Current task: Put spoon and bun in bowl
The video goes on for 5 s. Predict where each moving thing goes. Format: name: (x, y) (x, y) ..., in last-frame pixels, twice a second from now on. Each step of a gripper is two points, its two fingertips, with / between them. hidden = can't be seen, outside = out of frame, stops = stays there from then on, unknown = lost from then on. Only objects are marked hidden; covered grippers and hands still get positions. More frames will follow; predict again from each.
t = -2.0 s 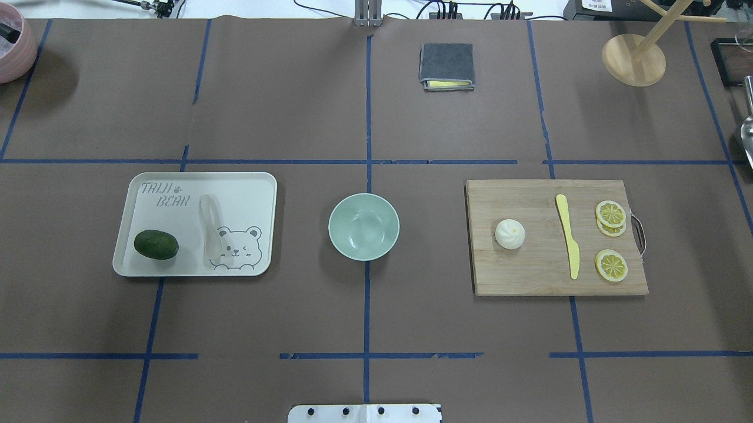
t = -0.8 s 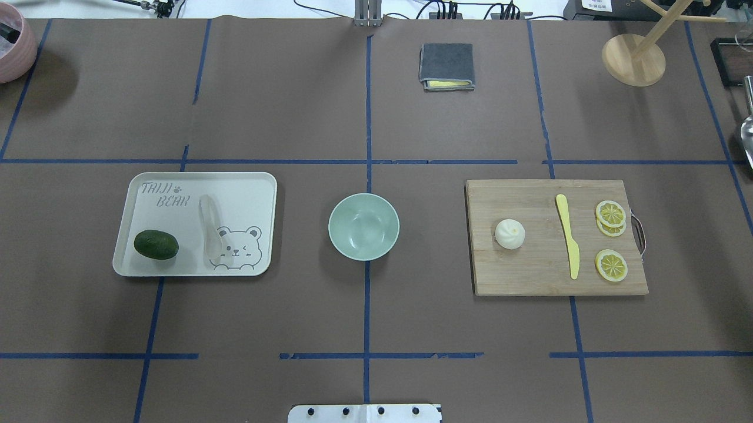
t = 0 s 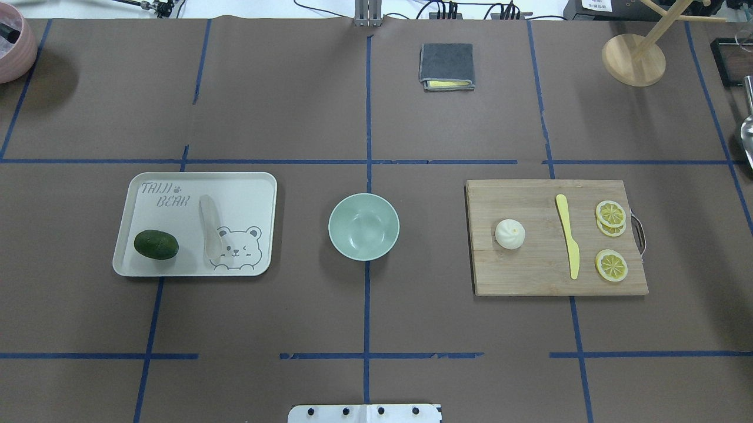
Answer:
white soup spoon: (212, 230) (212, 230) (212, 230) (212, 230) (212, 230) (211, 230) (209, 230) (236, 228) (288, 223) (340, 218) (359, 225)
robot's left gripper: outside (40, 87)/(76, 112) (105, 147)/(148, 154) (177, 191)/(208, 186) (197, 202)/(226, 197) (197, 205)/(221, 201) (203, 203)/(214, 201) (209, 198)/(217, 197) (245, 183)/(254, 181) (317, 187)/(324, 182) (341, 206)/(348, 201)

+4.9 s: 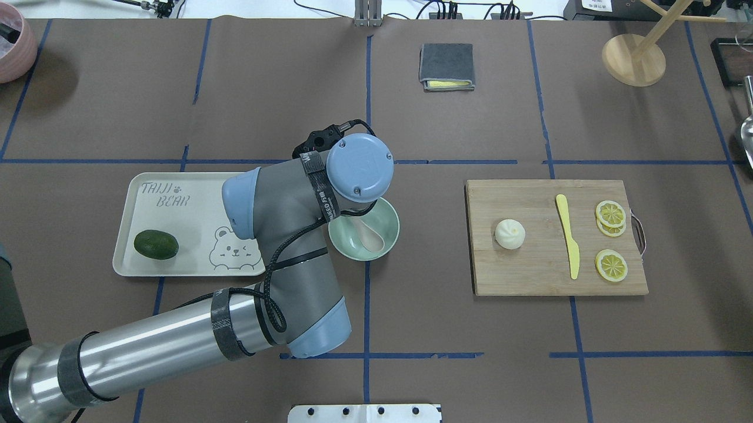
robot's left gripper: (341, 204)/(348, 199) (341, 207)/(348, 202) (330, 210)/(353, 199) (274, 187)/(324, 183) (139, 102)/(191, 122) outside outside outside outside outside outside
robot's right gripper: outside outside outside outside outside outside outside (677, 167)/(720, 153) (540, 197)/(583, 185) (501, 221)/(543, 207) (497, 231)/(537, 218)

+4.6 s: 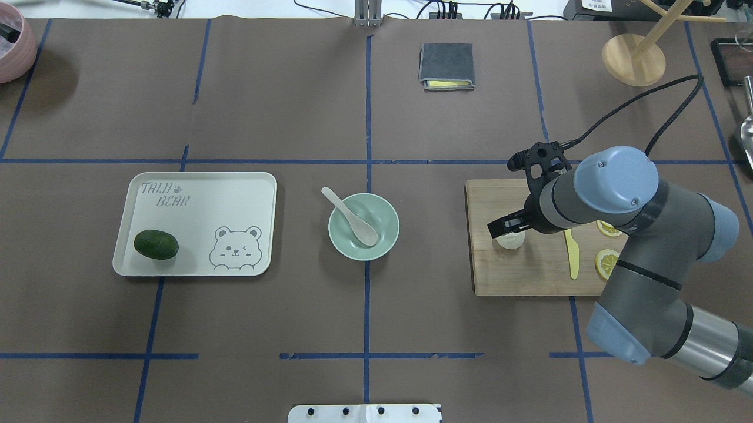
white steamed bun: (509, 234) (505, 232) (500, 230) (480, 226) (390, 216) (357, 217) hidden hidden (364, 240) stops
robot's right gripper: (499, 225)/(541, 212) (497, 231)/(534, 219) (507, 226)/(515, 223) (470, 214)/(473, 213) (387, 205)/(390, 205) (351, 210)/(354, 210) (357, 223)/(360, 223) (349, 221)/(371, 220) (393, 173)/(440, 166) (540, 125)/(585, 107) (741, 133)/outside

